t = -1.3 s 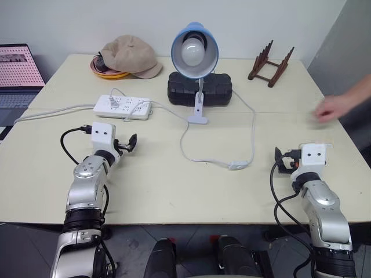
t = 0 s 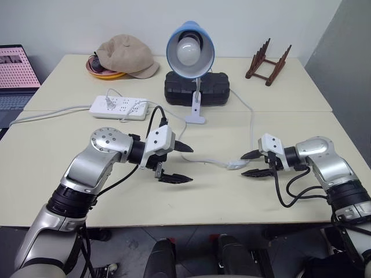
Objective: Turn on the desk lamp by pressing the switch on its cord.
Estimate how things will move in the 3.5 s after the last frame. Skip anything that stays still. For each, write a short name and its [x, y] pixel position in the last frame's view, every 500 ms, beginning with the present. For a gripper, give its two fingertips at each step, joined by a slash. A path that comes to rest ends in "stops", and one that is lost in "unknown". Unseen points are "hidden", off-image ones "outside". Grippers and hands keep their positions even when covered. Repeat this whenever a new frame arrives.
white inline cord switch: [237, 165] [231, 158] [219, 154] [214, 154] [214, 152] [214, 149] [212, 148] [210, 152]
left gripper: [194, 151]/[193, 180] [195, 154]/[197, 181] [204, 147]/[212, 165] [208, 145]/[217, 160] [207, 147]/[214, 161] [205, 150]/[210, 163] [184, 145]/[192, 161] [155, 136]/[168, 159]
right gripper: [241, 174]/[240, 158] [236, 164]/[237, 157] [225, 160]/[226, 153] [220, 161]/[222, 154] [219, 159]/[222, 152] [219, 156]/[222, 149] [217, 154]/[219, 147] [214, 158]/[215, 149]

